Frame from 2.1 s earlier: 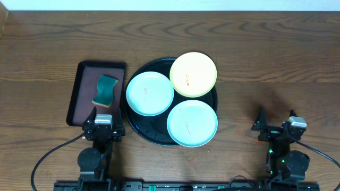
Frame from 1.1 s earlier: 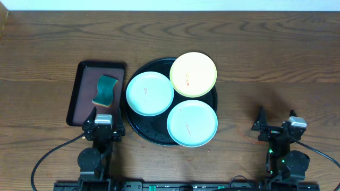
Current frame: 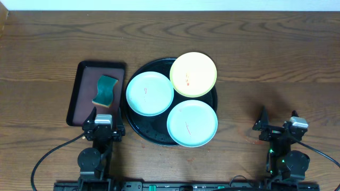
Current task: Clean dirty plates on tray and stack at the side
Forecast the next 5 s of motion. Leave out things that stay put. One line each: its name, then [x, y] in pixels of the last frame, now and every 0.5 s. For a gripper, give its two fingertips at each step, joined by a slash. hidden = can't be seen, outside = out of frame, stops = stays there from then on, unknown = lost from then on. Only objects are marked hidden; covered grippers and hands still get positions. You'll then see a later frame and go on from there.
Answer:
robot's left gripper: [97, 108]/[118, 109] [98, 108]/[120, 109] [105, 105]/[126, 108] [104, 88]/[125, 92] [112, 83]/[132, 85] [90, 75]/[111, 73] [67, 80]/[88, 74] [72, 84]/[92, 78] [80, 87]/[99, 83] [95, 89]/[108, 89] [106, 90]/[108, 90]
robot's right gripper: [264, 106]/[293, 111] [260, 106]/[288, 109] [249, 107]/[276, 105] [251, 83]/[278, 83] [245, 58]/[267, 60] [185, 67]/[203, 67] [169, 89]/[178, 89] [170, 94]/[174, 94] stops

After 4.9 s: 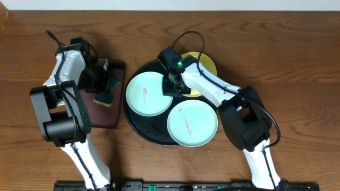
green and yellow sponge: [107, 91] [103, 85] [111, 80] [136, 84] [141, 79] [147, 89] [149, 99] [137, 93] [122, 83] [97, 80] [88, 83]
mint green plate: [149, 94] [149, 94] [149, 94] [149, 94] [149, 94] [149, 97] [148, 97] [147, 96] [146, 96] [146, 96] [153, 81]
robot's left gripper: [103, 91]/[109, 91] [104, 88]/[105, 88] [108, 77]/[110, 77] [138, 92]/[139, 92] [142, 80]/[143, 80] [144, 88]/[145, 88] [147, 104]/[148, 104] [134, 94]/[136, 94] [129, 76]/[130, 76] [86, 80]/[88, 79] [79, 82]/[81, 81]
robot's right gripper: [172, 93]/[172, 93] [172, 94]/[172, 94] [172, 93]/[172, 93] [172, 94]/[172, 94] [172, 94]/[172, 94] [171, 93]/[171, 93] [171, 94]/[171, 94] [170, 94]/[170, 94] [170, 94]/[170, 94] [167, 94]/[167, 94] [174, 71]/[174, 71]

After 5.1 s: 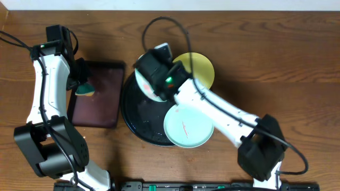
green and yellow sponge: [86, 83] [86, 83] [86, 82] [86, 82] [86, 81] [86, 80] [86, 80] [86, 80] [86, 80] [88, 81] [93, 82]
mint green plate: [155, 79] [154, 73] [166, 66] [190, 56] [239, 75] [247, 88] [243, 93] stops
mint green plate: [189, 124] [189, 124] [189, 124] [189, 124] [189, 124] [189, 124] [189, 124] [189, 124] [188, 124] [173, 114] [157, 105]
robot's left gripper: [79, 82]/[81, 81] [79, 81]/[81, 80] [79, 81]/[81, 80] [80, 81]/[82, 80] [80, 79]/[82, 78] [80, 79]/[82, 78] [80, 79]/[82, 78] [80, 79]/[82, 78] [80, 79]/[82, 78] [80, 79]/[82, 78] [90, 79]/[91, 79]
robot's right gripper: [174, 69]/[174, 69] [169, 68]/[169, 68] [166, 74]/[166, 74] [224, 52]/[224, 52] [272, 82]/[272, 82] [270, 94]/[270, 95] [263, 92]/[268, 94] [217, 104]/[226, 104] [209, 119]/[211, 119] [199, 112]/[199, 112] [179, 102]/[179, 102]

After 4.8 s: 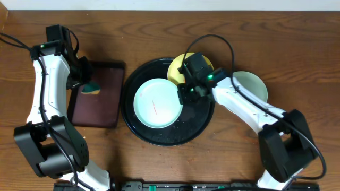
green and yellow sponge: [90, 82] [100, 82] [114, 84] [138, 102] [146, 111] [149, 113] [154, 115] [158, 114] [147, 111] [148, 115] [146, 104]
mint green plate: [158, 103] [154, 110] [152, 114] [152, 114] [153, 114] [152, 114] [152, 115] [153, 115] [151, 112] [154, 112] [155, 111]
robot's left gripper: [86, 80]/[88, 79] [97, 78]/[98, 77] [113, 83]/[114, 83] [137, 101]/[139, 101] [144, 110]/[146, 110] [155, 113]/[156, 113] [147, 116]/[148, 116] [157, 114]/[158, 114] [140, 114]/[142, 113] [149, 112]/[150, 111] [145, 101]/[147, 101]
robot's right gripper: [180, 97]/[180, 97] [173, 108]/[178, 107] [175, 110]/[178, 110] [176, 110]/[176, 110] [176, 109]/[176, 109] [176, 109]/[176, 109] [175, 110]/[175, 110] [176, 109]/[176, 109] [175, 109]/[175, 109] [178, 108]/[178, 108] [178, 107]/[178, 107]

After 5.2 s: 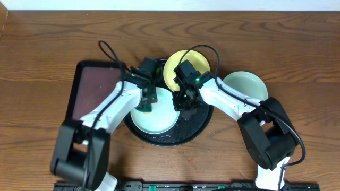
green and yellow sponge: [145, 100] [136, 103] [126, 96] [116, 88] [112, 85] stops
mint green plate: [155, 110] [155, 110] [157, 107] [159, 105] [173, 90] [172, 88] [175, 85] [181, 85] [235, 75] [248, 83] [247, 93]
robot's left gripper: [141, 98]/[142, 98] [131, 99]/[133, 99] [108, 82]/[109, 82] stops
robot's right gripper: [178, 107]/[178, 107] [176, 106]/[178, 106] [176, 107]/[177, 107] [177, 106]/[177, 106] [195, 82]/[195, 82] [191, 81]/[191, 81] [195, 80]/[195, 80] [202, 83]/[202, 83] [262, 76]/[262, 76] [278, 100]/[278, 100] [264, 95]/[270, 98]

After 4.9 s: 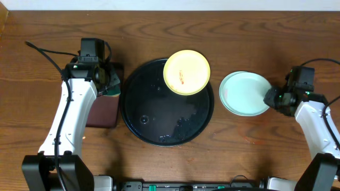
green and yellow sponge: [112, 85] [112, 85] [112, 85] [115, 85] [123, 86] [131, 88] [144, 94] [160, 103] [166, 95] [168, 96] [168, 97]
yellow plate: [186, 72] [185, 73] [184, 73] [181, 77] [174, 87] [168, 97] [165, 101] stops
robot's left gripper: [106, 81]/[108, 81] [106, 81]/[108, 81] [106, 81]/[108, 81] [106, 81]/[108, 81] [106, 82]/[108, 81] [123, 83]/[124, 82] [150, 92]/[152, 92] [162, 102]/[163, 102] [160, 92]/[161, 92] [157, 107]/[159, 107] [162, 94]/[163, 94]
robot's right gripper: [269, 98]/[272, 100] [245, 65]/[255, 67] [207, 62]/[215, 62] [202, 66]/[202, 66] [199, 78]/[199, 78] [189, 99]/[189, 99] stops

